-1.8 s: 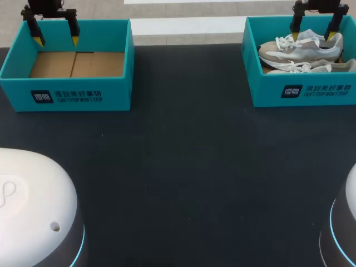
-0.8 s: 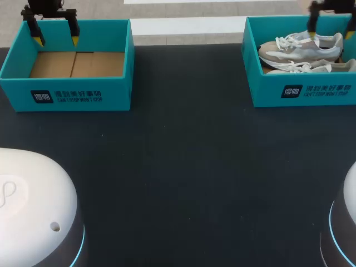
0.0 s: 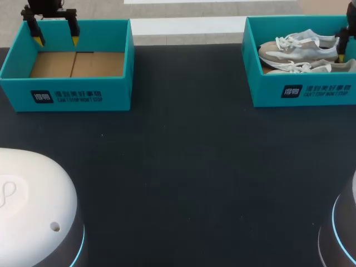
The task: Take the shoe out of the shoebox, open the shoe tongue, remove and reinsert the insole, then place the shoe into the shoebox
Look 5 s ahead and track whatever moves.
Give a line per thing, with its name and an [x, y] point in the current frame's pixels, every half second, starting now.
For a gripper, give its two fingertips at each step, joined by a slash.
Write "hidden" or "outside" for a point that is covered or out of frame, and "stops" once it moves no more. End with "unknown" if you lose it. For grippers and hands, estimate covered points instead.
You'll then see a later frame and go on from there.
white sneaker: [311, 76] [311, 76] [311, 76] [313, 72] [316, 56] [317, 35] [313, 23] [303, 27] [281, 43] [273, 48] [249, 60]
robot's right gripper: [341, 62]/outside [348, 67]/outside [347, 75]/outside [351, 78]/[355, 78] outside outside outside [355, 21]/outside [328, 45]/[331, 45] [327, 51]/[331, 51] [313, 55]/[316, 55]

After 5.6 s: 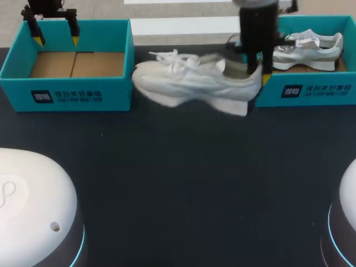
white sneaker: [199, 83] [192, 97] [185, 115] [176, 145] [179, 162] [183, 167] stops
robot's right gripper: [258, 86]/[261, 86] [248, 107]/[252, 106] [243, 107]/[246, 106] [229, 142]/[232, 142] [229, 157]/[232, 156] [233, 160]/[236, 159] [220, 156]/[240, 154] [208, 143]/[240, 132] [213, 151]/[237, 129] [212, 155]/[227, 129] [230, 155]/[235, 127]

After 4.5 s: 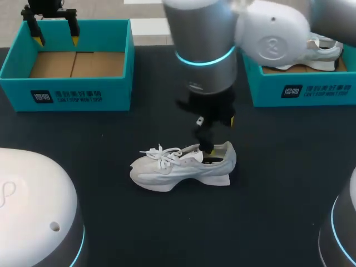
robot's right gripper: [212, 155]/[227, 129] [230, 155]/[235, 127] [233, 155]/[236, 127] [243, 156]/[236, 125] [248, 157]/[239, 126] [257, 154]/[252, 124] [261, 165]/[260, 137] [259, 170]/[258, 142] [259, 170]/[258, 142] [257, 175]/[256, 148] [244, 175]/[244, 151]

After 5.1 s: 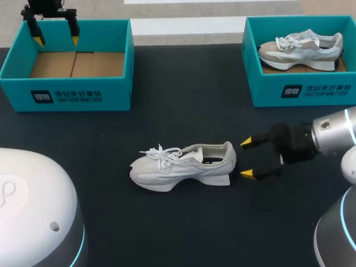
robot's left gripper: [46, 46]/[74, 46] [46, 46]/[74, 46] [46, 46]/[74, 46] [46, 46]/[74, 46] [46, 46]/[74, 46] [46, 46]/[74, 46] [46, 46]/[74, 46] [49, 50]/[78, 49] [68, 68]/[99, 64] [97, 103]/[129, 98] [103, 113]/[136, 109]
robot's right gripper: [242, 175]/[242, 151] [234, 178]/[233, 153] [225, 179]/[224, 154] [216, 179]/[215, 154] [210, 179]/[210, 158] stops

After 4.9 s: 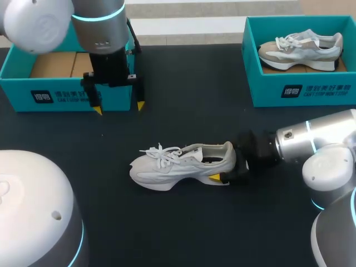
robot's left gripper: [104, 113]/[137, 109] [114, 133]/[148, 131] [150, 149]/[183, 149] [159, 150]/[192, 150] [169, 143]/[201, 145] [178, 150]/[208, 152] [178, 154]/[207, 158] [169, 158]/[197, 163] [168, 152]/[183, 154] [173, 153]/[174, 153] [154, 161]/[155, 161]

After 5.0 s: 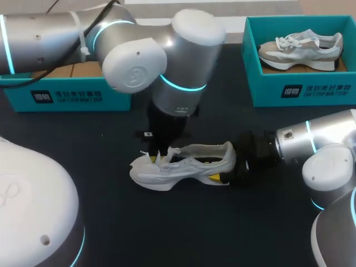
robot's left gripper: [154, 161]/[155, 161] [136, 170]/[144, 169] [121, 174]/[142, 171] [110, 166]/[138, 162] [112, 148]/[142, 142] [124, 110]/[157, 113] [144, 103]/[173, 116] [173, 110]/[179, 116] [177, 115]/[177, 115] [175, 117]/[175, 117] [187, 124]/[187, 125]

